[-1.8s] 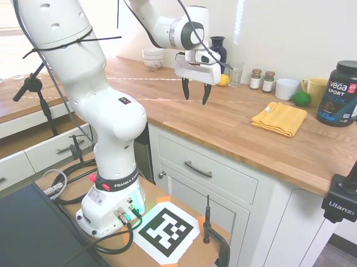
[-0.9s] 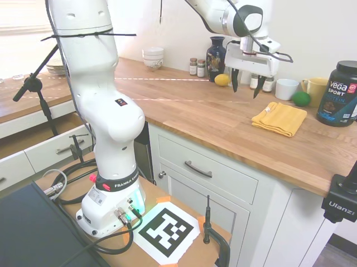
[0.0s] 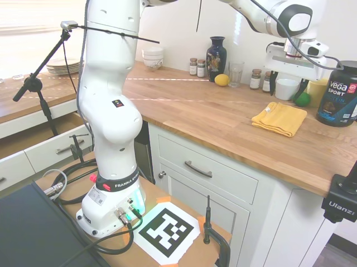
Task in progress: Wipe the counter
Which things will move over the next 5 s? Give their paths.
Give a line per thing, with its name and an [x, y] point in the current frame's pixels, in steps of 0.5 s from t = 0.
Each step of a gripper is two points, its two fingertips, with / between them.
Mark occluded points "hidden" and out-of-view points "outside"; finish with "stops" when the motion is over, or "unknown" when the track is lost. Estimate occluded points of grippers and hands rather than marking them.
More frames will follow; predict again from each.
yellow cloth: [279, 118] [279, 118] [279, 118] [279, 118] [279, 118] [279, 118] [279, 118] [270, 115] [248, 108] [224, 100] [203, 95]
robot gripper: [272, 96]/[293, 103] [272, 105]/[294, 112] [273, 114]/[294, 122] [273, 116]/[293, 123] [276, 117]/[292, 123] [277, 117]/[289, 122] [279, 117]/[285, 120] [271, 114]/[275, 116] [249, 107]/[253, 109] [225, 100]/[229, 102] [204, 95]/[208, 97]

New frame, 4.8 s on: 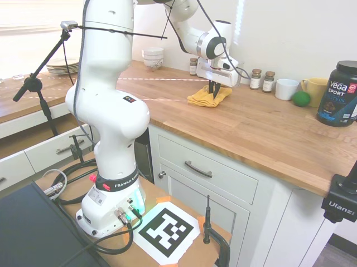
yellow cloth: [210, 96] [193, 93] [178, 91] [172, 90] [178, 91] [206, 97] [234, 107] [254, 115] [266, 120] [278, 126] [280, 127]
robot gripper: [211, 96]/[214, 98] [195, 93]/[197, 95] [180, 91]/[183, 92] [172, 90]/[176, 92] [179, 91]/[182, 93] [207, 98]/[210, 100] [236, 106]/[239, 108] [257, 115]/[260, 117] [268, 120]/[272, 123] [279, 126]/[284, 128] [281, 126]/[286, 130]

